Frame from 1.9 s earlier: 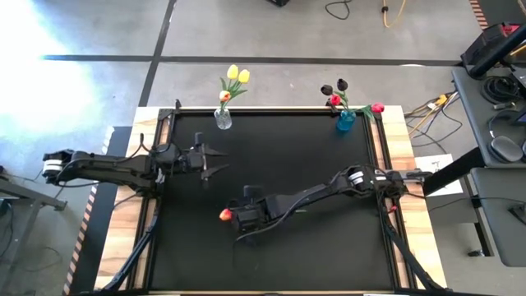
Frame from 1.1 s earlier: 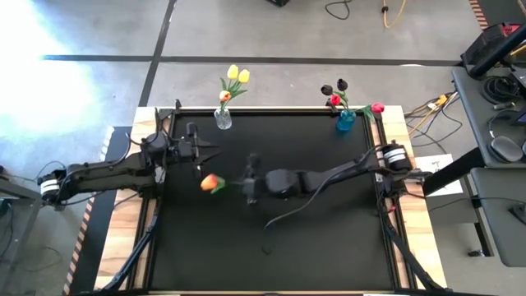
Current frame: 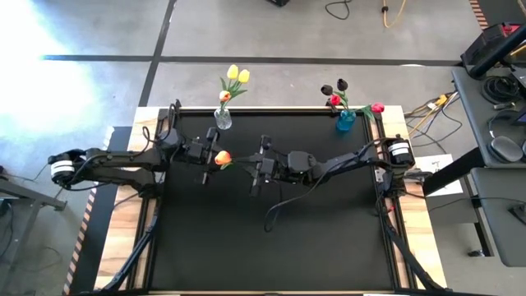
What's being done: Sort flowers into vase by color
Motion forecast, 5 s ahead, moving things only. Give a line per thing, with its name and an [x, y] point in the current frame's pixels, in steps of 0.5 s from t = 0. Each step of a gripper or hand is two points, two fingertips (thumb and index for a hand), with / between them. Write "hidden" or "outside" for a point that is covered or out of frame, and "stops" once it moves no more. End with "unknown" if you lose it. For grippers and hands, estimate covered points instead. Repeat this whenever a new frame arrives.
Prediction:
orange tulip with green stem: [228, 160] [228, 160] [228, 160] [226, 156] [225, 153] [208, 113] [206, 92] [208, 79] [214, 81] [217, 85] [215, 93]
left gripper: [235, 158]/[232, 168] [235, 160]/[233, 168] [234, 164]/[233, 166] [233, 159]/[233, 162] [232, 155]/[232, 157] [213, 117]/[214, 119] [212, 96]/[213, 99] [214, 84]/[215, 87] [219, 86]/[220, 88] [220, 89]/[221, 92] [219, 95]/[220, 99]
right gripper: [233, 159]/[233, 161] [233, 159]/[233, 161] [234, 157]/[233, 164] [243, 156]/[240, 166] [251, 155]/[248, 169] [263, 160]/[262, 163] stops
operator's hand: outside outside outside outside outside outside outside [184, 285]/[162, 279] [189, 276]/[169, 271] stops

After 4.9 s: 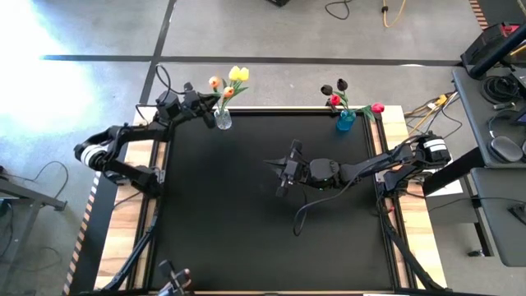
left gripper: [220, 95]/[221, 98] [212, 98]/[217, 106] [211, 120]/[213, 128] [211, 140]/[211, 147] [215, 152]/[215, 155] [208, 156]/[208, 158] [204, 155]/[204, 157] [203, 149]/[203, 150] [205, 149]/[205, 151] [208, 151]/[208, 153] [210, 152]/[210, 154]
right gripper: [263, 160]/[263, 162] [265, 161]/[265, 163] [282, 159]/[282, 161] [299, 159]/[299, 161] [312, 162]/[312, 163] [317, 159]/[317, 160] [325, 162]/[325, 164] [333, 163]/[333, 165] [332, 157]/[332, 159] stops
operator's hand: [188, 275]/[171, 270] [178, 280]/[163, 280] outside outside outside outside outside outside outside outside outside

